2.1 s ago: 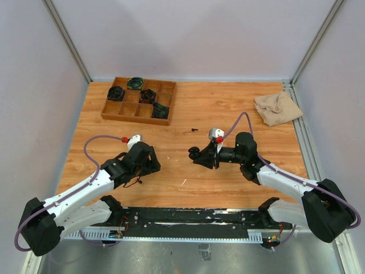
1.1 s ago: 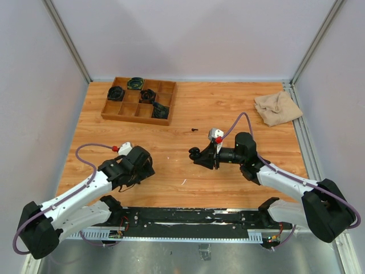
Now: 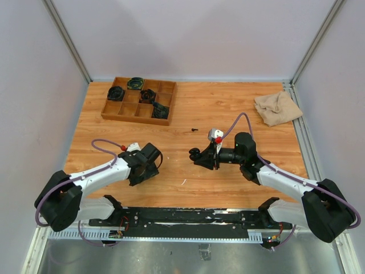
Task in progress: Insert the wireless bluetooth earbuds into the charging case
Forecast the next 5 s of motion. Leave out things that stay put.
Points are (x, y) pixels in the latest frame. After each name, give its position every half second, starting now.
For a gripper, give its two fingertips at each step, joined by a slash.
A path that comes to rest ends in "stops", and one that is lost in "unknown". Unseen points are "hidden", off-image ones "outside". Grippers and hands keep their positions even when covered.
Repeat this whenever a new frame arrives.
robot's left gripper: (139, 181)/(153, 173) (154, 169)/(168, 162) (165, 161)/(180, 154) (167, 156)/(182, 152) (171, 152)/(186, 151) (170, 153)/(185, 153) (164, 161)/(179, 160) (165, 161)/(179, 160) (164, 153)/(175, 156) (168, 156)/(174, 159) (170, 158)/(173, 159)

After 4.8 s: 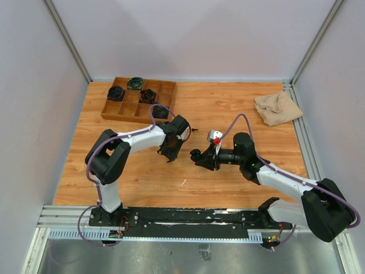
black earbud: (170, 160) (170, 162) hidden (181, 147) (191, 150) hidden hidden hidden hidden hidden hidden
robot's left gripper: (170, 158)/(174, 159) (170, 158)/(173, 159) (175, 145)/(177, 146) (181, 141)/(183, 142) (191, 144)/(193, 145) (196, 148)/(197, 149) (200, 149)/(201, 150) (199, 150)/(200, 152) (200, 150)/(201, 151) (199, 150)/(201, 152) (198, 151)/(201, 155)

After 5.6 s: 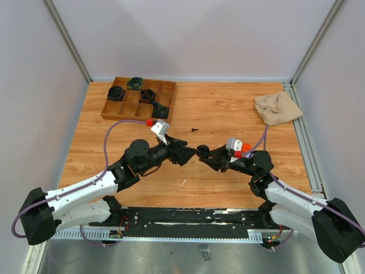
black charging case: (203, 151) (209, 146) (216, 142) stops
black earbud: (194, 130) hidden hidden (194, 130) hidden hidden hidden (190, 134) (190, 134) (187, 138) (173, 153)
robot's left gripper: (187, 143)/(197, 149) (179, 132)/(193, 135) (191, 122)/(204, 125) (198, 124)/(208, 127) (196, 129)/(206, 133) (193, 133)/(202, 136) (191, 135)/(200, 138) (189, 125)/(197, 127) (188, 130)/(194, 132) (188, 133)/(191, 133) (172, 150)/(174, 151)
robot's right gripper: (200, 158)/(201, 153) (208, 149)/(211, 145) (212, 147)/(215, 143) stops

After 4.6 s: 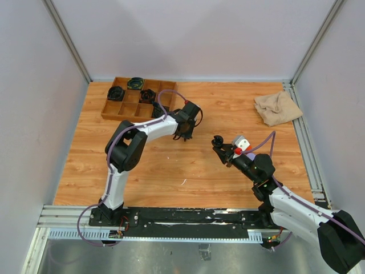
black charging case: (217, 142) (217, 142) (217, 142) (217, 142) (217, 142) (215, 144) (213, 145) (211, 146) stops
black earbud: (185, 139) (170, 156) (169, 160) (169, 160) (169, 160) (174, 155) (179, 151) hidden hidden hidden hidden
robot's left gripper: (185, 136)/(188, 136) (170, 153)/(173, 154) (165, 156)/(172, 158) (167, 156)/(173, 157) (169, 156)/(173, 157) (170, 155)/(173, 156) (177, 146)/(179, 146) (190, 139)/(192, 140) (204, 140)/(206, 142) (208, 140)/(210, 142) (212, 142)/(214, 143)
robot's right gripper: (214, 146)/(217, 143) (214, 146)/(217, 143) (213, 147)/(216, 144) (213, 147)/(216, 144) (213, 147)/(216, 144) (211, 150)/(214, 146) (209, 151)/(212, 148) (207, 152)/(209, 148) stops

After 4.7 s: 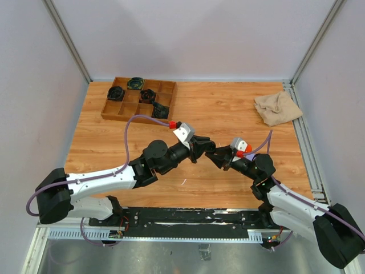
black charging case: (210, 147) (210, 146) (211, 146) (211, 146) (211, 146) (211, 146) (212, 146) (212, 146) (213, 145) (216, 144) (217, 143)
black earbud: hidden hidden hidden hidden hidden hidden hidden hidden (202, 171) (210, 179) (215, 184)
robot's left gripper: (210, 139)/(212, 141) (212, 142)/(214, 144) (211, 144)/(213, 146) (211, 144)/(213, 148) (209, 146)/(214, 152) (211, 146)/(218, 153) (212, 148)/(220, 156) (203, 144)/(215, 152) (203, 143)/(215, 151) (192, 147)/(205, 152) (188, 165)/(199, 170)
robot's right gripper: (206, 152)/(208, 149) (206, 152)/(209, 148) (207, 152)/(209, 148) (207, 152)/(209, 148) (207, 152)/(209, 148) (207, 152)/(209, 148) (207, 151)/(210, 147) (207, 151)/(210, 147) (207, 151)/(209, 148) (209, 151)/(211, 148) (214, 147)/(218, 144)

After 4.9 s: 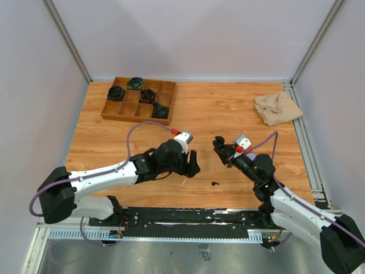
black charging case: (218, 142) (212, 145) (206, 148) (203, 148) (200, 146) (197, 146) (195, 146) (194, 146) (191, 147) (184, 148) (179, 148)
robot's left gripper: (188, 164)/(200, 169) (186, 152)/(196, 158) (187, 149)/(194, 156) (192, 148)/(196, 155) (194, 149)/(196, 154) (193, 148)/(195, 153) (193, 149)/(194, 152) (191, 149)/(192, 152) (187, 149)/(189, 153) (180, 151)/(182, 154) (175, 153)/(177, 157)
robot's right gripper: (215, 147)/(218, 144) (209, 151)/(211, 148) (203, 155)/(205, 151) (198, 156)/(200, 152) (196, 154)/(197, 150) (193, 155)/(193, 151) (191, 155)/(191, 151) (190, 156)/(190, 151) (191, 158)/(192, 149) (196, 161)/(200, 151) (210, 173)/(217, 166)

